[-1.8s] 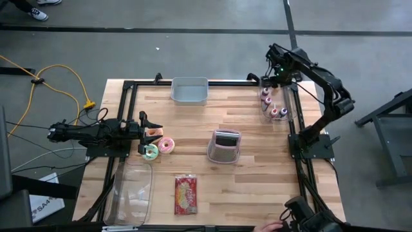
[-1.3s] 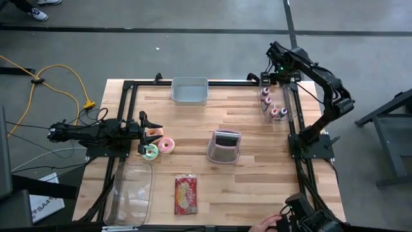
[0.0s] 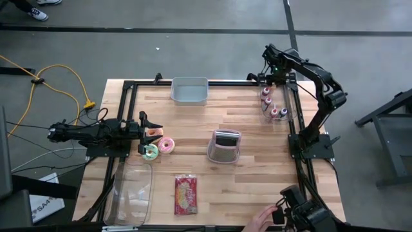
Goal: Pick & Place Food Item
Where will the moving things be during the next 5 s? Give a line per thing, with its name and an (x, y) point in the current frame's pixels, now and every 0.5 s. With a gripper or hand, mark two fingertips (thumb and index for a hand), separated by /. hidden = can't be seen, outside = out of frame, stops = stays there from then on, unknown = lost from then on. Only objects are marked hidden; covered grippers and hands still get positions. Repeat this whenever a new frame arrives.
human hand: (273, 223)/(277, 207) (273, 222)/(277, 206) (273, 222)/(277, 206) (273, 222)/(277, 205) (274, 221)/(278, 205) (275, 223)/(280, 207) (276, 226)/(281, 213) (278, 230)/(282, 225) outside outside outside
robot's right gripper: (271, 86)/(275, 86) (270, 86)/(274, 86) (269, 86)/(275, 86) (269, 86)/(275, 86) (269, 85)/(275, 85) (270, 83)/(276, 83) (270, 84)/(276, 84) (271, 85)/(277, 86) (262, 94)/(267, 92) (262, 106)/(267, 103) (266, 116)/(271, 113)

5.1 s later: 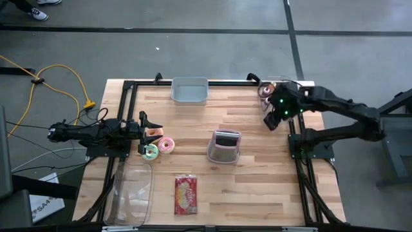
robot's right gripper: (264, 120)/(269, 116) (256, 133)/(259, 129) (256, 138)/(260, 133) (257, 142)/(260, 137) (260, 152)/(262, 147) (266, 164)/(267, 158) (264, 164)/(265, 159) stops

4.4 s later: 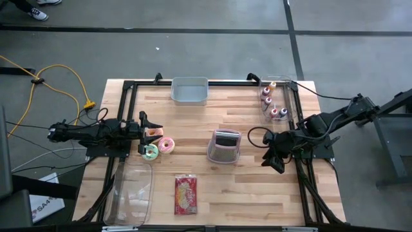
robot's left gripper: (163, 127)/(163, 135) (163, 127)/(163, 135) (161, 125)/(161, 133) (162, 123)/(162, 130) (171, 126)/(170, 134) (177, 130)/(176, 137) (182, 140)/(182, 145) (185, 146)/(187, 150) (185, 152)/(189, 155) (191, 166)/(195, 169) (192, 175)/(196, 181)

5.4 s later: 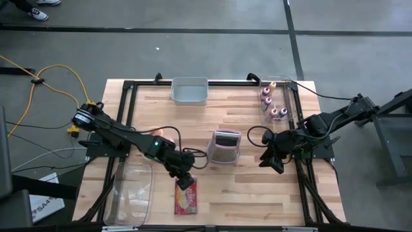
robot's left gripper: (186, 178)/(190, 184) (184, 180)/(190, 185) (186, 179)/(192, 183) (179, 175)/(186, 179) (182, 180)/(187, 182) (184, 184)/(189, 186) (181, 186)/(186, 189) (180, 188)/(186, 190) (178, 190)/(184, 192) (178, 194)/(184, 196) (178, 194)/(184, 196)

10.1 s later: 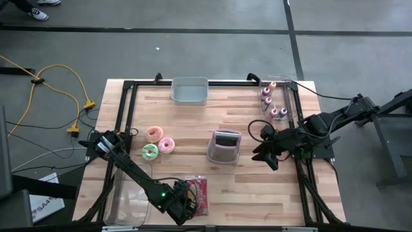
robot's right gripper: (252, 159)/(252, 153) (252, 164)/(252, 158) (241, 184)/(241, 177) (235, 202)/(234, 195) (225, 205)/(223, 197) (216, 203)/(215, 198) (214, 199)/(212, 194) (210, 201)/(208, 195) (207, 201)/(205, 196) stops

